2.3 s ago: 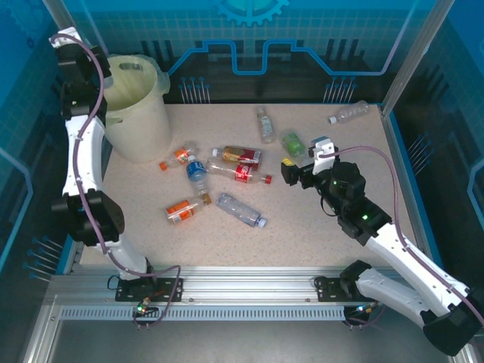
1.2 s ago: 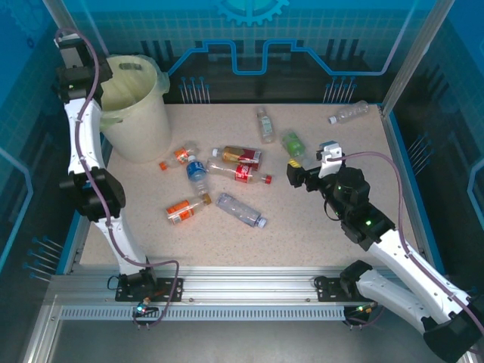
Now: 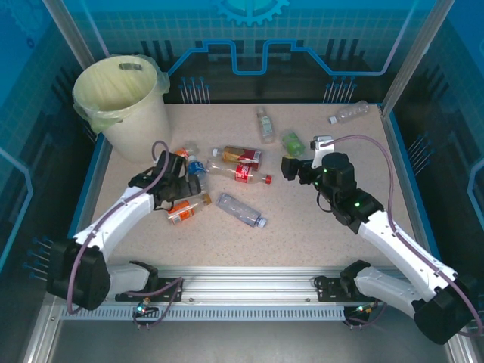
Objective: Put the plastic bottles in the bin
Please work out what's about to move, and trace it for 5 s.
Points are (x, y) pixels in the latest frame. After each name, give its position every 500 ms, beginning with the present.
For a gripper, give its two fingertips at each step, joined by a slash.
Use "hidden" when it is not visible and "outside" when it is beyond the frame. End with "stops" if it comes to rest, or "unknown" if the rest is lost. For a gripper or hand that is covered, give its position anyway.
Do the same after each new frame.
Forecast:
orange-label bottle with gold cap: (187, 209) (188, 210) (193, 214) (198, 213) (200, 202) (198, 175) (174, 113) (135, 72) (131, 72) (126, 72) (123, 73)
robot's left gripper: (166, 193)/(193, 186) (180, 205)/(207, 203) (181, 218)/(204, 219) (190, 221)/(206, 223) (194, 214)/(209, 215) (197, 184)/(212, 182) (177, 123)/(191, 118) (135, 78)/(147, 69) (115, 73)/(121, 59) (115, 81)/(117, 65) (116, 82)/(120, 59)
robot's right gripper: (287, 157)/(316, 154) (285, 158)/(312, 154) (284, 158)/(312, 154) (282, 158)/(309, 153) (274, 158)/(300, 153) (271, 171)/(295, 173) (266, 176)/(289, 177) (267, 176)/(290, 177) (272, 175)/(296, 175) (276, 176)/(301, 177) (279, 181)/(304, 181)

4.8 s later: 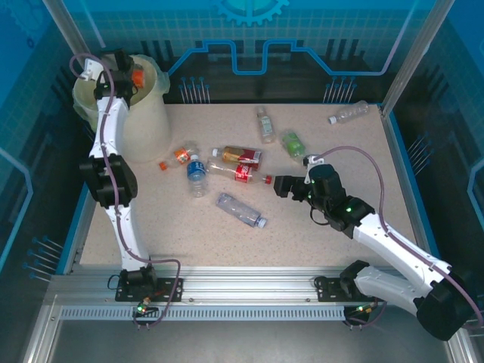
bluish clear bottle with white cap: (240, 210) (240, 210) (240, 210) (240, 210) (240, 210) (241, 210) (251, 181) (251, 167) (249, 157) (246, 156) (244, 154)
robot's left gripper: (116, 83)/(119, 62) (117, 81)/(121, 57) (112, 70)/(119, 43) (130, 80)/(145, 57) (135, 131)/(154, 112) (147, 141)/(169, 125) (181, 139)/(206, 130) (221, 148)/(243, 142) (237, 153)/(257, 148) (245, 151)/(257, 148) (242, 149)/(253, 146)
robot's right gripper: (279, 179)/(304, 179) (277, 184)/(302, 182) (260, 203)/(282, 194) (241, 221)/(258, 204) (243, 228)/(256, 211) (246, 225)/(257, 212) (249, 196)/(261, 189) (252, 179)/(262, 175) (247, 177)/(256, 173) (244, 176)/(253, 172) (240, 176)/(254, 170)

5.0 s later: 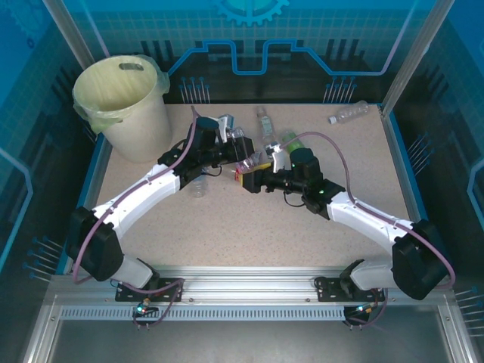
bluish clear bottle with white cap: (244, 154) (200, 130) (157, 105) (131, 93) (109, 84) (107, 92) hidden hidden hidden hidden hidden
robot's left gripper: (242, 149)/(253, 146) (214, 135)/(225, 132) (145, 98)/(159, 93) (94, 52)/(111, 45) (84, 63)/(98, 56) (97, 92)/(109, 79) (95, 94)/(111, 74) (104, 81)/(122, 58) (140, 104)/(159, 86) (169, 145)/(188, 131) (175, 159)/(195, 145)
robot's right gripper: (240, 176)/(254, 170) (250, 172)/(271, 163) (264, 171)/(289, 166) (266, 169)/(292, 164) (271, 168)/(297, 164) (273, 170)/(299, 166) (275, 170)/(301, 168) (283, 166)/(309, 167) (296, 161)/(321, 165) (297, 159)/(322, 160) (292, 157)/(314, 152)

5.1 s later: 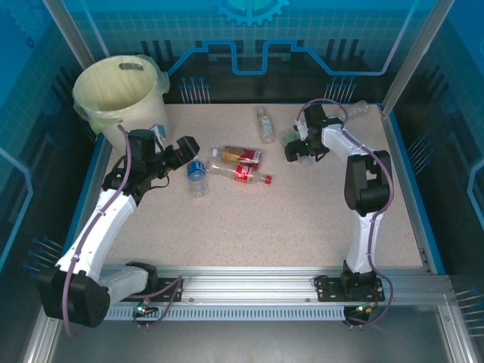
green-label bottle: (294, 147) (296, 148) (295, 149) (282, 155) (263, 163) (253, 167) (247, 169) (245, 169) (235, 163) (204, 137) (155, 93)
robot's left gripper: (175, 159)/(195, 145) (174, 159)/(194, 146) (181, 159)/(200, 146) (218, 164)/(238, 157) (234, 159)/(253, 154) (232, 159)/(250, 152) (237, 159)/(250, 154) (237, 158)/(249, 154) (224, 154)/(235, 148) (189, 131)/(201, 125) (132, 85)/(148, 78)
robot's right gripper: (291, 157)/(312, 152) (290, 157)/(306, 152) (293, 159)/(305, 156) (282, 163)/(294, 160) (254, 176)/(264, 172) (246, 181)/(256, 176) (242, 180)/(252, 175) (237, 181)/(255, 171) (262, 175)/(285, 166) (282, 170)/(307, 167) (285, 169)/(310, 167)

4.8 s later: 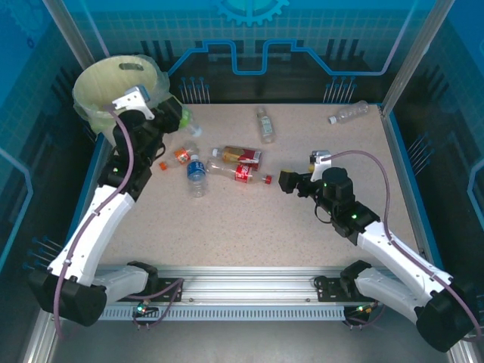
green-label bottle: (178, 114) (131, 78) (118, 73) hidden hidden (121, 107) stops
blue-label water bottle: (197, 176) (197, 176) (197, 176) (197, 176) (197, 176) (197, 176) (197, 176) (197, 176) (195, 174) (192, 169) (178, 121)
robot's left gripper: (158, 104)/(172, 98) (99, 61)/(114, 51) (96, 70)/(106, 58) (102, 78)/(112, 61) (111, 87)/(125, 63) (160, 94)/(186, 80) (174, 142)/(201, 134) (180, 175)/(204, 168) (188, 184)/(204, 179) (186, 177)/(200, 173) (176, 129)/(190, 125)
robot's right gripper: (284, 170)/(309, 168) (285, 169)/(310, 167) (283, 172)/(308, 167) (284, 172)/(310, 168) (285, 166)/(311, 163) (287, 161)/(313, 159) (287, 160)/(313, 160) (287, 163)/(313, 163) (287, 163)/(313, 164) (285, 163)/(310, 163) (279, 151)/(304, 151)

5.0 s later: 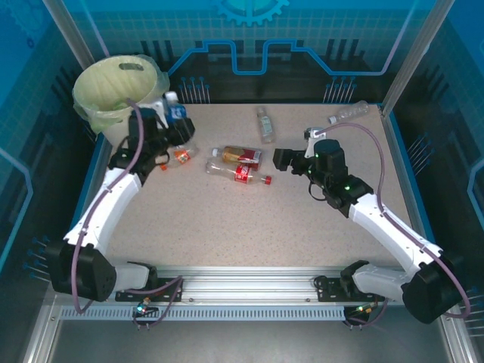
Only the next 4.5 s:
blue-label water bottle: (178, 121) (121, 61) (96, 67) (103, 85) hidden hidden hidden hidden hidden hidden
red-label cola bottle: (237, 173) (237, 173) (237, 173) (237, 173) (237, 173) (237, 173) (237, 173) (237, 174) (232, 172) (227, 169)
robot's left gripper: (175, 128)/(189, 124) (115, 70)/(132, 63) (83, 73)/(99, 65) (71, 85)/(91, 74) (74, 88)/(98, 74) (85, 101)/(107, 80) (127, 138)/(142, 119) (143, 149)/(158, 131) (166, 154)/(181, 138) (197, 162)/(212, 149)
robot's right gripper: (278, 151)/(304, 151) (267, 150)/(292, 149) (266, 154)/(291, 152) (266, 154)/(292, 151) (264, 157)/(289, 154) (254, 174)/(277, 163) (253, 183)/(268, 169) (258, 190)/(265, 178) (263, 196)/(266, 190) (247, 192)/(252, 187)

